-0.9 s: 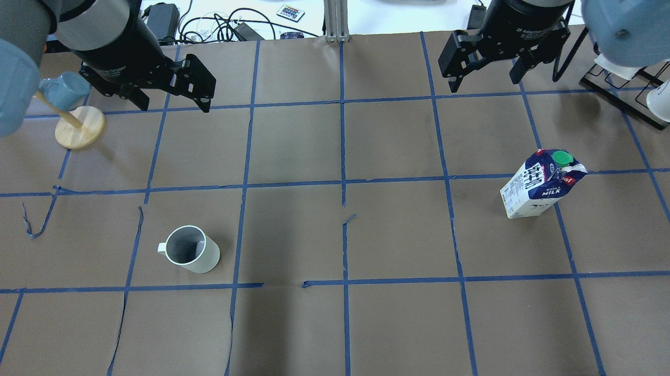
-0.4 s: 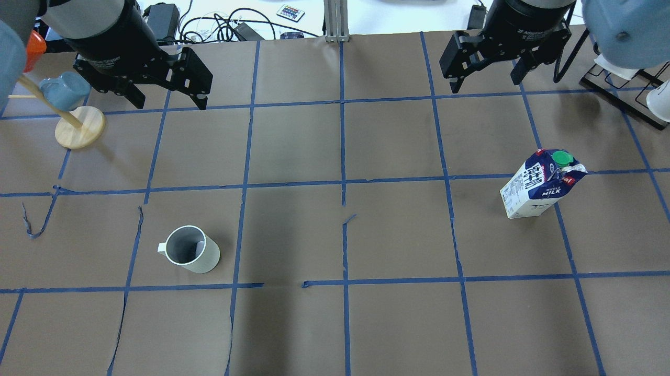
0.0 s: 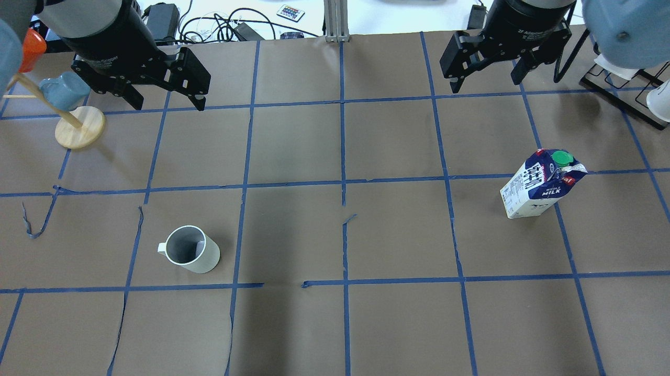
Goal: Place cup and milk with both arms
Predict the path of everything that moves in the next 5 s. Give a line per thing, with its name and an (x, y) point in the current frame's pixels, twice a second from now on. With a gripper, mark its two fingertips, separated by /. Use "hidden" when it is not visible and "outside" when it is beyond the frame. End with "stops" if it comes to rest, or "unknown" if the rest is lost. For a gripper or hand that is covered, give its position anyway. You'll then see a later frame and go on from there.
white mug: (191, 250) (191, 250) (191, 250) (191, 250) (191, 250) (191, 250) (190, 251) (190, 248) (210, 203) (266, 173) (323, 143)
robot's left gripper: (144, 106)/(201, 106) (141, 107)/(199, 107) (139, 108)/(197, 109) (143, 123)/(200, 124) (172, 194)/(220, 200) (187, 245)/(227, 252) (192, 255)/(220, 261) (206, 249)/(208, 249) (225, 194)/(227, 194) (289, 146)/(291, 145) (341, 124)/(343, 123)
robot's right gripper: (455, 88)/(511, 81) (456, 88)/(512, 81) (456, 88)/(512, 81) (457, 88)/(513, 81) (473, 90)/(529, 84) (527, 112)/(579, 105) (548, 144)/(595, 138) (545, 163)/(590, 158) (542, 173)/(586, 168) (548, 176)/(575, 172) (555, 168)/(571, 166)

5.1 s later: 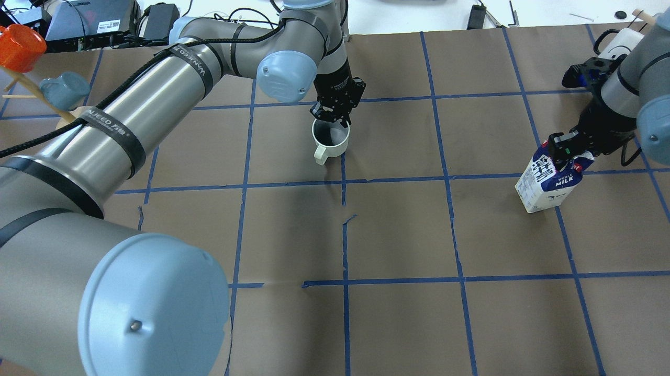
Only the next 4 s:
blue and white milk carton: (552, 178) (515, 154) (478, 131) (430, 113) (391, 114) (373, 118) (368, 121) stops
robot's left gripper: (344, 124)/(346, 123) (343, 124)/(354, 116) (304, 113)/(340, 98) (226, 108)/(276, 105) (195, 127)/(249, 129) (173, 125)/(227, 126) (163, 124)/(218, 125) (160, 123)/(215, 124) (158, 122)/(213, 123)
robot's right gripper: (556, 165)/(572, 163) (550, 131)/(566, 129) (496, 105)/(512, 104) (430, 93)/(445, 94) (381, 97)/(396, 98) (365, 101)/(379, 103) (363, 106)/(377, 107) (357, 97)/(393, 99) (410, 63)/(458, 58)

